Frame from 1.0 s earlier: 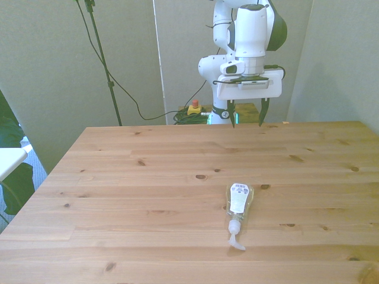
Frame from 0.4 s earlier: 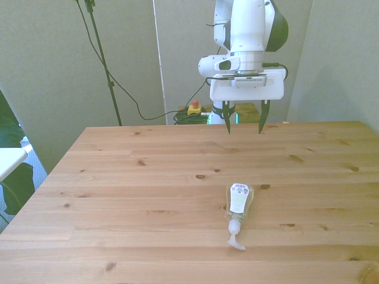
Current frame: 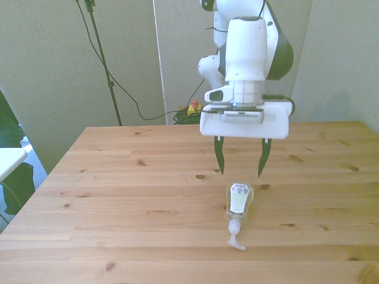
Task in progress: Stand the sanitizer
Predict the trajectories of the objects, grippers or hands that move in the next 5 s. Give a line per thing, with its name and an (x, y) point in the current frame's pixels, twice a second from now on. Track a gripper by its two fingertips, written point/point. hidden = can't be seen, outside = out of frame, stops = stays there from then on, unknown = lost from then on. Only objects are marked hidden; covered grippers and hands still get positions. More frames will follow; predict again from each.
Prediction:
clear sanitizer pump bottle: (239, 209) (239, 209) (239, 209) (239, 209) (237, 209) (236, 210) (245, 207) (257, 203) (269, 199) (273, 197) (275, 197)
robot gripper with dark fingers: (223, 175)/(258, 177) (224, 218)/(264, 227) (217, 235)/(256, 246) (214, 236)/(245, 245) (220, 238)/(235, 241) (222, 239)/(232, 242) (234, 224)/(244, 227) (249, 205)/(259, 208) (264, 185)/(275, 188) (264, 181)/(279, 186) (260, 180)/(286, 188)

